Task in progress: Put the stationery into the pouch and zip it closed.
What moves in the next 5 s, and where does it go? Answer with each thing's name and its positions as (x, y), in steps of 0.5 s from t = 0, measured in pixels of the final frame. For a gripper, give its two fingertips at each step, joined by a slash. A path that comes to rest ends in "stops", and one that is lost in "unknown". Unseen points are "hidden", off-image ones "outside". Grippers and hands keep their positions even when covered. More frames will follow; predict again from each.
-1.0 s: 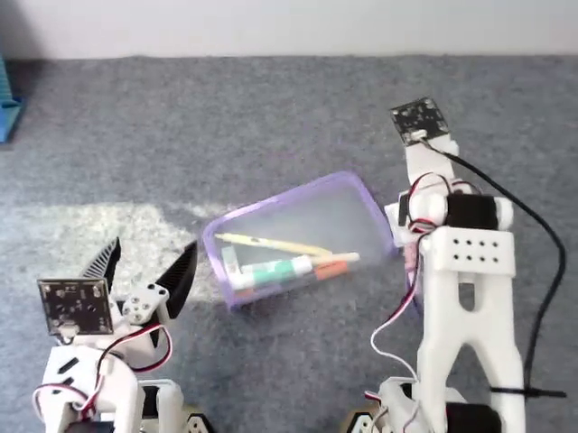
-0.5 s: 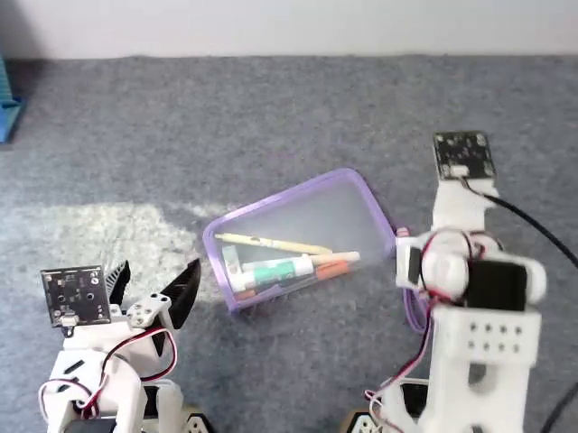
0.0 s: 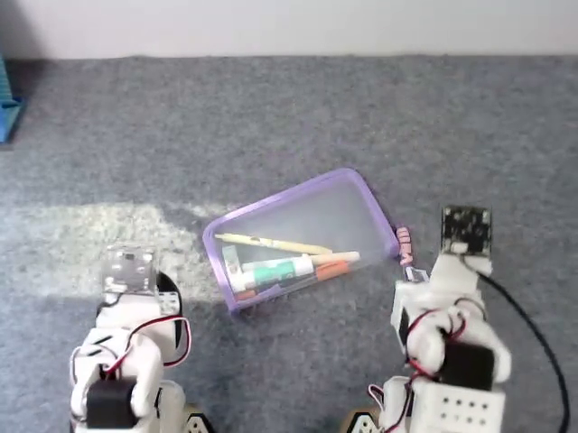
left gripper: (137, 273)/(159, 272) (146, 281)/(162, 281) (154, 290)/(165, 290) stops
right gripper: (434, 284)/(445, 285) (427, 292)/(436, 293) (420, 300)/(427, 301) stops

